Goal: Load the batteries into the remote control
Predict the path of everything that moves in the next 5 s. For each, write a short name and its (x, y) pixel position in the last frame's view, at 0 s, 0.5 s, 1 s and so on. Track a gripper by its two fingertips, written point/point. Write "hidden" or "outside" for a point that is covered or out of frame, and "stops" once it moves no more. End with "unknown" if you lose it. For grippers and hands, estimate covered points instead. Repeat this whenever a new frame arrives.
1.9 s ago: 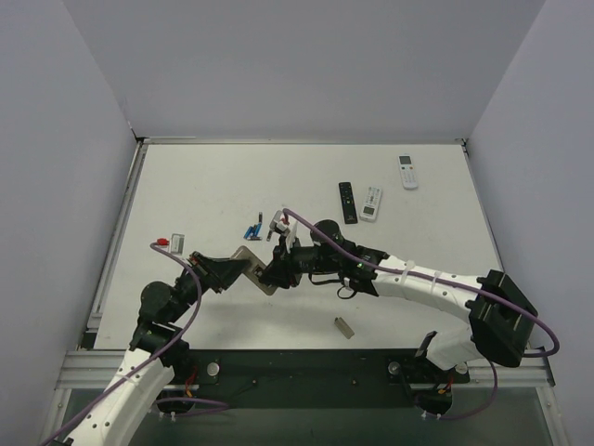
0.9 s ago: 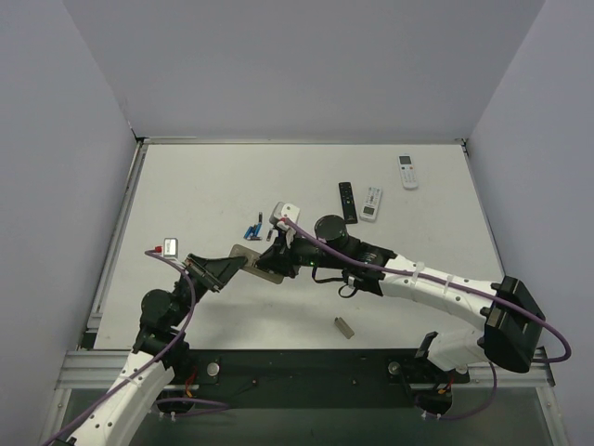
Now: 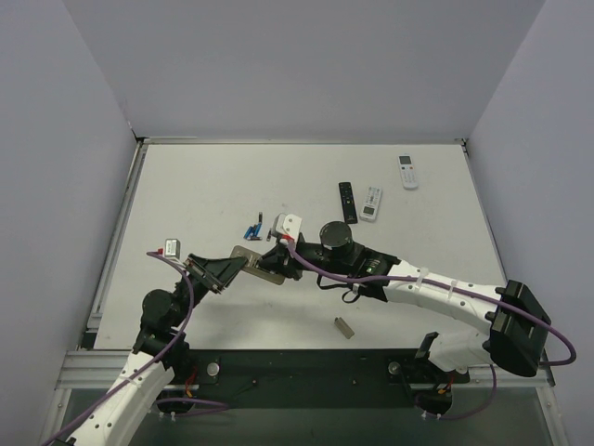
grey-beige remote control: (258, 265) (259, 268) (262, 272) (272, 278) (276, 285) (276, 288) (276, 289) (276, 288) (275, 285) stops
robot's left gripper: (245, 259)/(245, 257) (246, 261)/(246, 259) (250, 264)/(249, 263) (261, 266)/(262, 266) (266, 273)/(267, 273) (267, 274)/(267, 274) (267, 274)/(267, 274) (266, 274)/(267, 275) (264, 270)/(263, 270) stops
robot's right gripper: (260, 260)/(261, 259) (262, 264)/(264, 259) (268, 273)/(275, 248) (286, 283)/(291, 247) (284, 279)/(282, 268) (272, 289)/(271, 285) (270, 289)/(270, 286) (269, 288)/(269, 288) (270, 282)/(270, 282) stops

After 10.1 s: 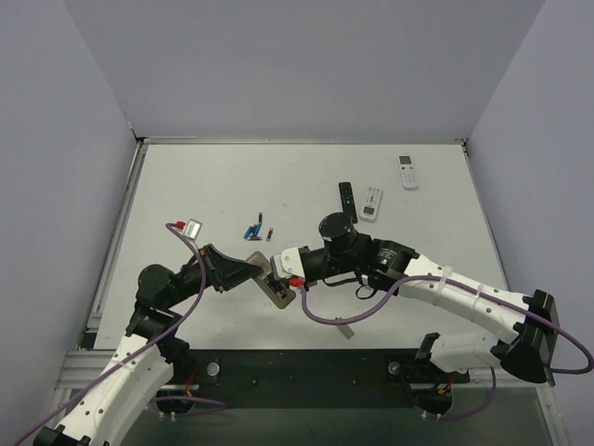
grey-beige remote control: (271, 280) (268, 277) (264, 266) (261, 264) (260, 259) (265, 267) (266, 277) (266, 282) stops
small grey battery cover: (344, 327) (344, 327) (344, 327) (344, 327) (344, 327) (344, 327) (344, 327) (344, 327) (346, 316) (348, 301) (349, 274)
robot's left gripper: (260, 266)/(260, 266) (258, 263)/(259, 264) (252, 254)/(253, 254) (250, 256)/(252, 256) (247, 256)/(250, 258) (251, 263)/(254, 266) (253, 272)/(257, 272) (253, 277)/(257, 277) stops
robot's right gripper: (268, 279)/(268, 279) (266, 276)/(266, 276) (262, 264)/(262, 264) (263, 266)/(263, 265) (267, 283)/(272, 263) (296, 264)/(320, 243) (328, 296)/(353, 284) (328, 324)/(347, 311) (334, 327)/(340, 323) (342, 304)/(347, 303) (343, 267)/(351, 268)

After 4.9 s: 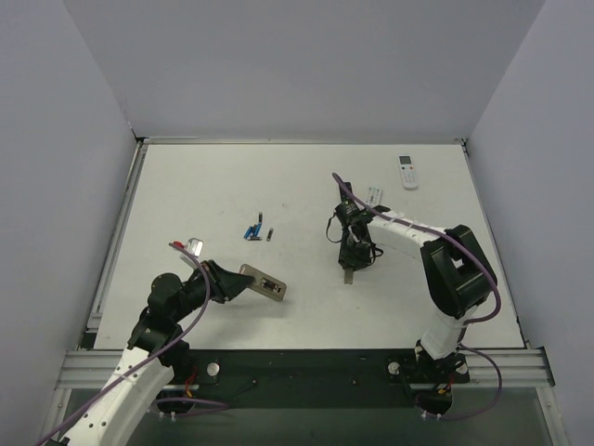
grey-beige remote control: (263, 282) (263, 282) (263, 282) (263, 282) (263, 282) (263, 283) (264, 284) (265, 285) (265, 276) (265, 269) (264, 268)
small grey battery cover: (349, 274) (348, 273) (346, 271) (336, 261) (336, 261) (335, 261) (333, 261) (332, 262) (312, 252) hidden hidden
robot's left gripper: (249, 277)/(253, 277) (249, 277)/(253, 277) (249, 278)/(253, 277) (249, 278)/(253, 277) (248, 277)/(252, 277) (249, 277)/(253, 277) (249, 277)/(253, 277) (251, 281)/(254, 279) (251, 272)/(253, 270) (249, 265)/(250, 264) (249, 265)/(249, 263)
robot's right gripper: (345, 269)/(350, 270) (343, 272)/(358, 275) (331, 277)/(346, 280) (301, 260)/(320, 263) (315, 252)/(335, 245) (338, 273)/(349, 262) (338, 270)/(344, 264) (339, 269)/(341, 267) (329, 265)/(330, 263) (307, 261)/(308, 258) (292, 272)/(293, 269)

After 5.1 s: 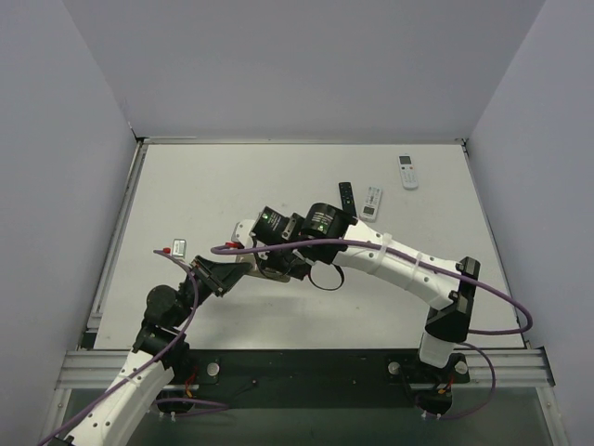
grey-beige remote control: (264, 268) (263, 267) (263, 269) (265, 276) (268, 277) (270, 278) (292, 269) (301, 271) (296, 262) (296, 256) (296, 255)
robot's left gripper: (249, 265)/(249, 263) (249, 264)/(249, 262) (248, 266)/(249, 264) (253, 273)/(256, 270) (255, 274)/(258, 272) (256, 275)/(258, 272) (240, 271)/(252, 266) (183, 253)/(209, 250) (176, 254)/(206, 252) stops
robot's right gripper: (291, 271)/(291, 268) (289, 269)/(289, 269) (322, 261)/(333, 250) (286, 282)/(300, 257) (265, 292)/(273, 264) (268, 290)/(271, 278) (290, 281)/(295, 269) (299, 282)/(305, 272) (291, 277)/(301, 264) (295, 255)/(314, 238) (310, 180)/(328, 178)

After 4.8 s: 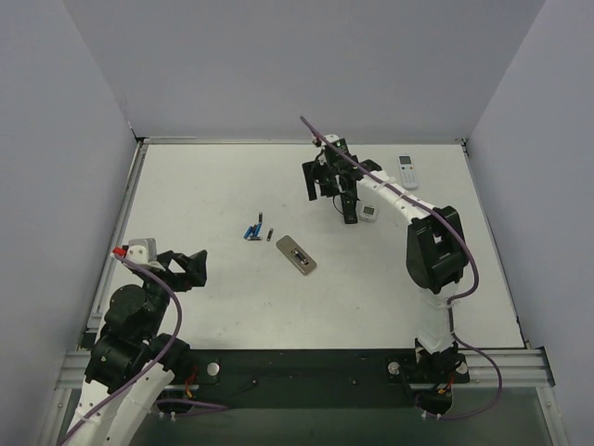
small grey battery cover: hidden (312, 174) (312, 174) (310, 175) (320, 198) (330, 237) (340, 276) (341, 278) (341, 278) (342, 279) (348, 280)
robot's right gripper: (309, 195)/(331, 189) (309, 178)/(318, 178) (305, 164)/(313, 166) (301, 168)/(308, 172) (310, 190)/(318, 195) (323, 252)/(334, 255) (334, 268)/(346, 268) (339, 267)/(345, 266) (335, 267)/(340, 266) stops

